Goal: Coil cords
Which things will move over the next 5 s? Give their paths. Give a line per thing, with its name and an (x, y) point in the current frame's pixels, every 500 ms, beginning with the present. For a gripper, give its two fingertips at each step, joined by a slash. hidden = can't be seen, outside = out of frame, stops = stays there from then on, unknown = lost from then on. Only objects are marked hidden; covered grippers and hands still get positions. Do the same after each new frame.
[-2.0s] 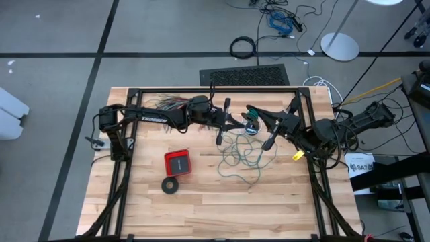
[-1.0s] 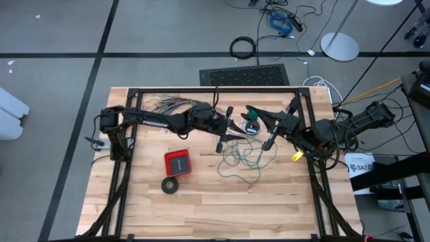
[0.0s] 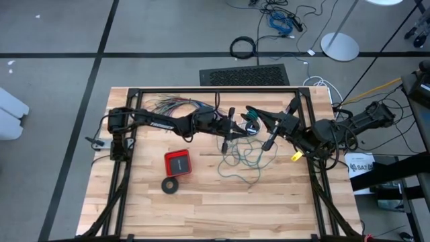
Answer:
robot's left gripper: (250, 133)/(249, 135) (245, 115)/(245, 115) (244, 108)/(244, 108) (246, 107)/(246, 107) (246, 110)/(246, 110) (245, 111)/(245, 111) (249, 120)/(249, 120) (251, 126)/(251, 126) stops
robot's right gripper: (257, 111)/(257, 111) (254, 115)/(254, 115) (254, 123)/(254, 123) (260, 124)/(260, 124) (258, 118)/(258, 118) (257, 116)/(257, 116) (261, 108)/(261, 108) (261, 110)/(261, 110) (260, 113)/(260, 113) (260, 113)/(260, 113) (257, 111)/(257, 111)

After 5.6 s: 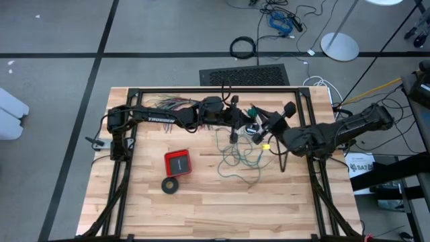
robot's left gripper: (255, 121)/(255, 121) (255, 116)/(255, 116) (253, 116)/(253, 116) (253, 113)/(253, 114) (252, 113)/(252, 114) (240, 111)/(240, 112) (245, 132)/(245, 133) (253, 133)/(253, 140) (254, 133)/(254, 141) (256, 135)/(256, 141) (257, 140)/(257, 140)
robot's right gripper: (257, 109)/(257, 109) (258, 112)/(258, 112) (261, 121)/(261, 121) (263, 121)/(263, 121) (263, 114)/(263, 114) stops

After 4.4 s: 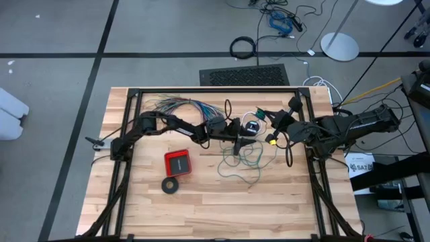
robot's left gripper: (255, 135)/(256, 142) (257, 141)/(257, 141) (252, 122)/(252, 122) (249, 113)/(249, 113) (247, 109)/(247, 109) (248, 115)/(248, 115) (251, 121)/(251, 121) (252, 133)/(252, 133) (255, 134)/(255, 134) (255, 129)/(255, 129) (254, 122)/(254, 122)
robot's right gripper: (265, 112)/(265, 112) (265, 111)/(265, 111) (262, 121)/(262, 121) (267, 124)/(267, 124) (265, 125)/(265, 125) (266, 113)/(266, 113) (262, 115)/(262, 115) (260, 114)/(260, 114) (257, 111)/(257, 111) stops

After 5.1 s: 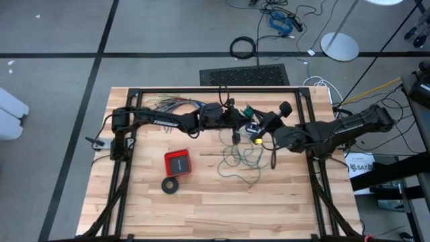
robot's left gripper: (253, 120)/(253, 120) (252, 118)/(252, 118) (251, 116)/(251, 116) (247, 114)/(247, 117) (248, 131)/(247, 134) (254, 139)/(253, 145) (260, 141)/(259, 148) (260, 142)/(259, 144) (256, 132)/(256, 132) (253, 121)/(253, 121) (248, 113)/(248, 113)
robot's right gripper: (254, 110)/(254, 110) (260, 120)/(260, 120) (265, 122)/(265, 122) (265, 123)/(265, 123) (265, 122)/(265, 122) (264, 121)/(264, 121) (263, 121)/(263, 121) (263, 121)/(263, 121) (262, 126)/(262, 126) (269, 129)/(269, 129) (267, 130)/(267, 130)

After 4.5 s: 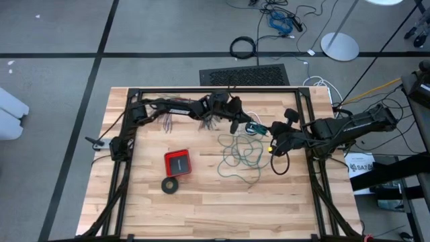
robot's left gripper: (253, 121)/(253, 121) (248, 113)/(248, 113) (250, 123)/(250, 123) (254, 126)/(254, 126) (255, 120)/(255, 120) (251, 110)/(252, 112) (251, 112)/(252, 116) (254, 113)/(255, 116) (252, 117)/(252, 120) (247, 119)/(245, 125) (244, 129)/(241, 135)
robot's right gripper: (269, 129)/(269, 129) (267, 130)/(267, 130) (264, 117)/(264, 117) (258, 113)/(258, 113) (256, 110)/(256, 110) (255, 112)/(255, 112) (255, 112)/(255, 112) (255, 113)/(255, 113) (256, 115)/(256, 115) stops

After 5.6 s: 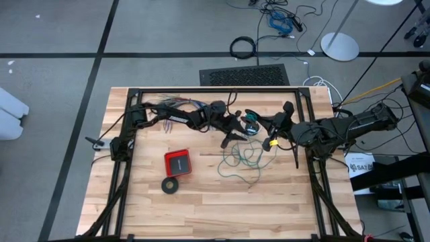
robot's left gripper: (249, 135)/(247, 141) (246, 136)/(245, 139) (246, 135)/(246, 136) (245, 124)/(245, 124) (241, 113)/(241, 113) (242, 122)/(242, 122) (245, 135)/(245, 135) (248, 137)/(248, 137) (248, 137)/(248, 137) (249, 135)/(249, 135) (248, 140)/(248, 140)
robot's right gripper: (256, 118)/(256, 118) (256, 119)/(256, 119) (256, 120)/(256, 120) (262, 133)/(262, 133) (265, 139)/(265, 139) (266, 130)/(266, 130) (267, 114)/(267, 114) (260, 111)/(260, 111) (257, 115)/(257, 115) (247, 126)/(247, 126) (249, 116)/(249, 116)

